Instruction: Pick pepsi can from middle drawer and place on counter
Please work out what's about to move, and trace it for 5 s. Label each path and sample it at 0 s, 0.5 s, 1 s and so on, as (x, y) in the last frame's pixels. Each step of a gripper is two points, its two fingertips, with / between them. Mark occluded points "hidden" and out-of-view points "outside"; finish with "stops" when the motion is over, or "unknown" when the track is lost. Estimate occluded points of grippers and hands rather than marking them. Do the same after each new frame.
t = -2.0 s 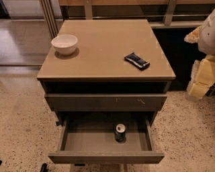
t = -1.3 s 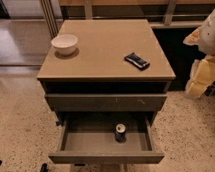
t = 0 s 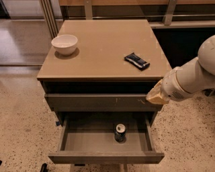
robot gripper: (146, 99)/(147, 95) (143, 104)/(144, 100) (136, 119)/(137, 116) (134, 124)/(135, 121) (131, 128)/(132, 125) (129, 132)/(130, 129) (129, 134)/(130, 131) (128, 138)/(132, 129) (125, 148)/(137, 120) (122, 147)/(135, 118) (119, 144)/(131, 117)

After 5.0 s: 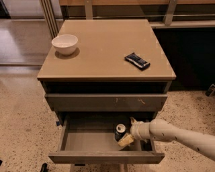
blue pepsi can: (120, 133) (120, 133) (121, 133) (119, 131) (117, 129) (116, 127) (117, 124) (117, 111) (117, 98) (117, 93) (118, 79)
robot gripper: (119, 144)/(131, 117) (117, 141)/(126, 120) (114, 138)/(120, 124) (113, 136)/(119, 122) (111, 133)/(117, 120) (110, 131)/(116, 117) (110, 128)/(117, 115) (110, 114)/(117, 101) (109, 101)/(117, 87) (109, 96)/(117, 82) (109, 82)/(118, 68)

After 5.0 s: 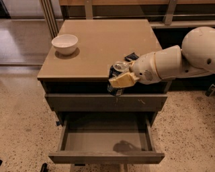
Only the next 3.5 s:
blue pepsi can: (118, 79) (118, 73) (118, 67) (117, 58) (115, 53) (114, 54) stops
robot gripper: (109, 82)/(118, 68) (109, 76)/(118, 62) (109, 70)/(118, 57) (109, 60)/(117, 48) (107, 55)/(115, 44) (106, 56)/(113, 45) stops

